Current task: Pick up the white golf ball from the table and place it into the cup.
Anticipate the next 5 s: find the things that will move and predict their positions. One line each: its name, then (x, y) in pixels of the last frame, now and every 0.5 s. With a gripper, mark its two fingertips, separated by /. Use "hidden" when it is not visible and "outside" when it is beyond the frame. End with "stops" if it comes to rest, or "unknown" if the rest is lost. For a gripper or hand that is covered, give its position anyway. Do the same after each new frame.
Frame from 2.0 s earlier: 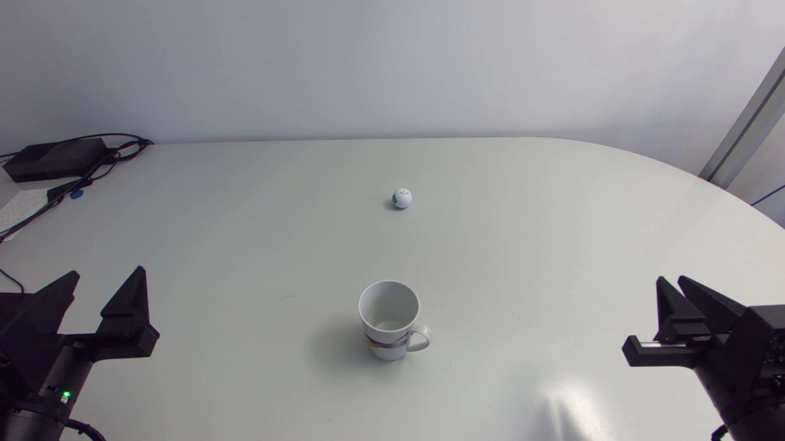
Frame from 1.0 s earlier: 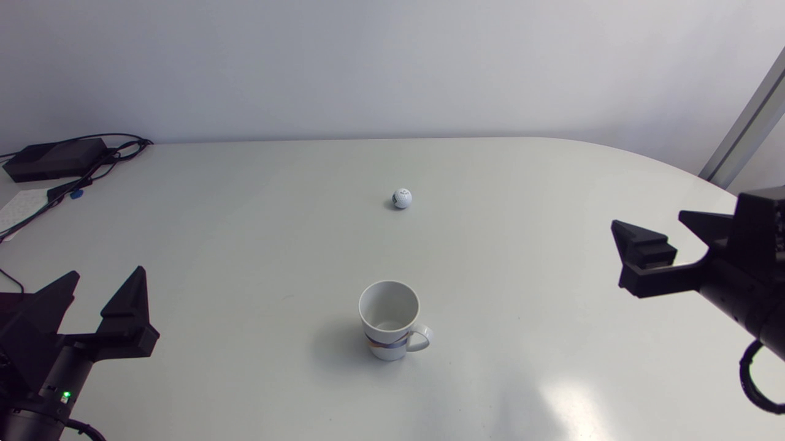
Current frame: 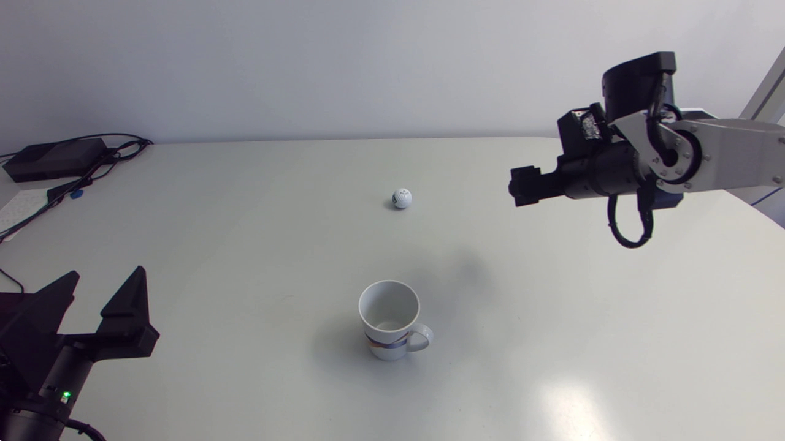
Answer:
robot's right gripper: (508, 194)/(555, 185) (476, 193)/(519, 183) (451, 202)/(489, 190) (426, 201)/(461, 188) (421, 203)/(456, 189) (408, 202)/(442, 188) (390, 203)/(422, 189) (388, 205)/(419, 192) stops

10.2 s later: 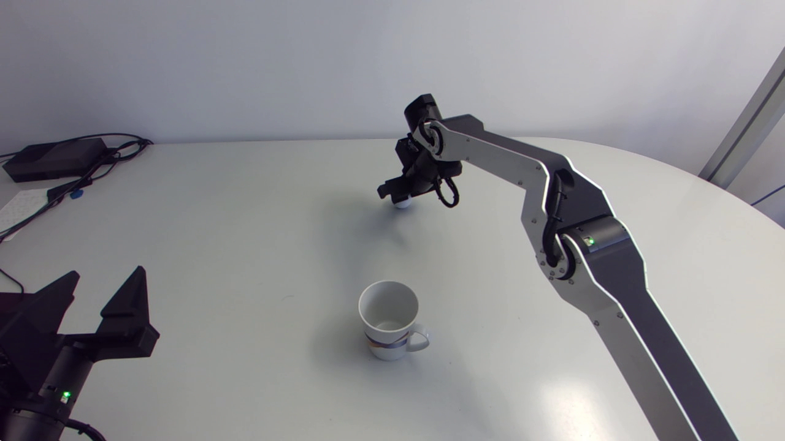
white golf ball: (402, 198) (407, 190) (413, 162) (420, 141) hidden hidden hidden hidden hidden hidden hidden
robot's right gripper: (394, 203)/(411, 197) (399, 202)/(415, 196) (403, 166)/(421, 160) (408, 143)/(429, 136) (417, 196)/(440, 187) (411, 234)/(434, 221) (394, 270)/(417, 253) (391, 289)/(413, 270) (385, 313)/(406, 292) (376, 312)/(398, 289) (372, 316)/(401, 287)

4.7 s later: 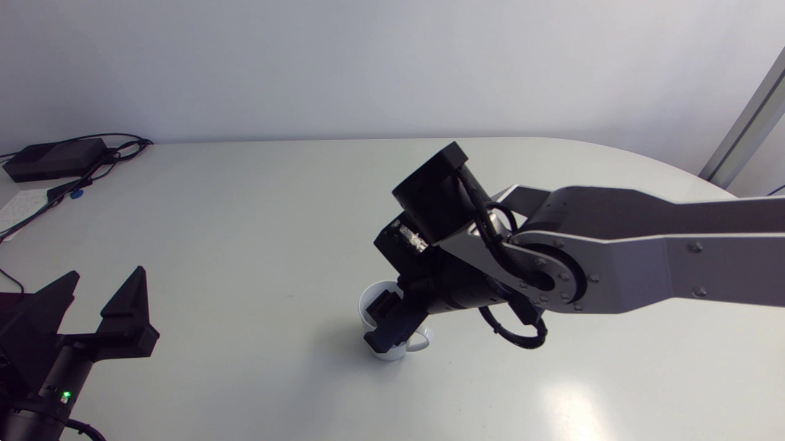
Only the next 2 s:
robot's right gripper: (375, 317)/(401, 290) (379, 311)/(410, 281) (458, 217)/(509, 194) (584, 193)/(656, 183) (633, 227)/(715, 219)

